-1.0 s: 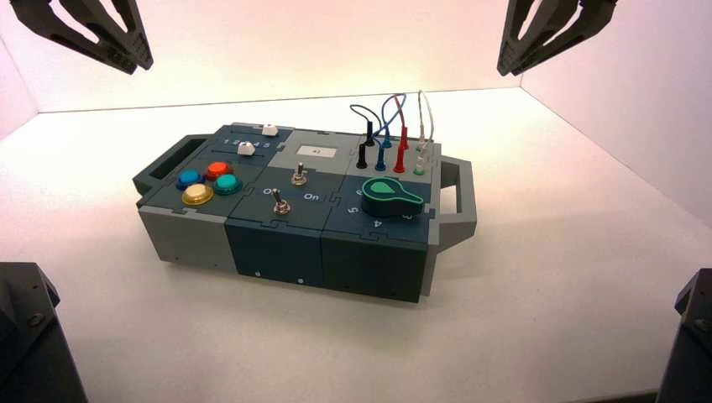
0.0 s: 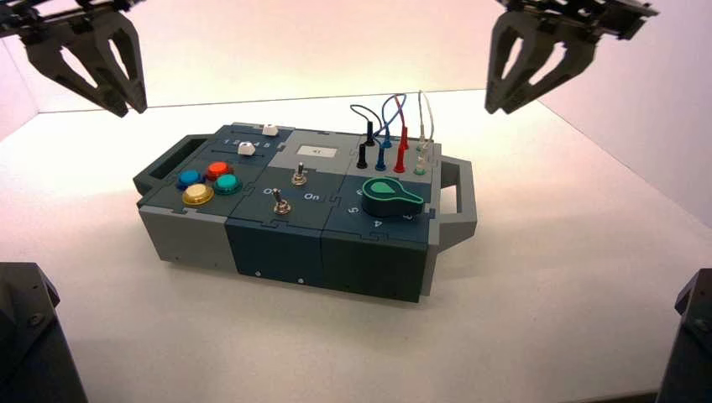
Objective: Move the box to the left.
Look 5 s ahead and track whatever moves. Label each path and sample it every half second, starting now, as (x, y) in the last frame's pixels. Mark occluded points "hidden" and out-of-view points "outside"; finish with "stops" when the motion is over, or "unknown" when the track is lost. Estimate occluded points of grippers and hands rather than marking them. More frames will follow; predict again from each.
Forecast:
grey control box with handles: (305, 206) (305, 206) (305, 206) (305, 206) (305, 206) (305, 206) (299, 207) (290, 201) (285, 186) (256, 191) (221, 191)
robot's left gripper: (108, 83) (137, 115) (148, 123) (149, 134) (159, 149) (159, 157) (150, 164) (142, 166) (141, 156) (107, 166) (78, 167)
robot's right gripper: (525, 74) (500, 92) (491, 147) (477, 164) (477, 166) (474, 173) (464, 168) (443, 153) (428, 137) (403, 134) (379, 134)

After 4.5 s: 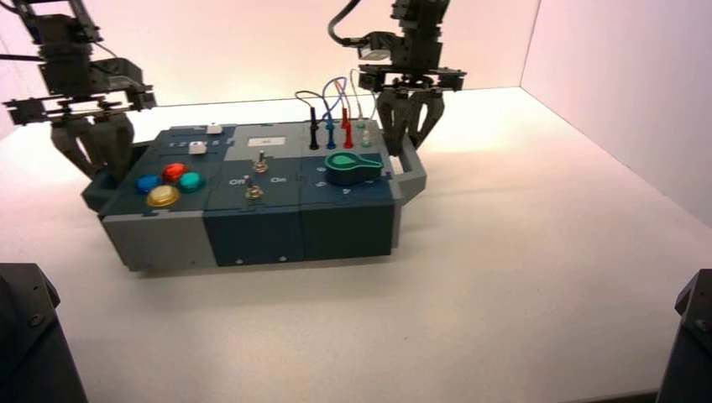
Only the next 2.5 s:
grey control box with handles: (256, 191) (221, 191) (186, 190) (174, 178) (178, 184) (178, 184)
robot's left gripper: (107, 166) (78, 167) (34, 169) (24, 151) (25, 157) (22, 141)
robot's right gripper: (403, 134) (379, 134) (338, 127) (288, 138) (294, 135) (298, 118)

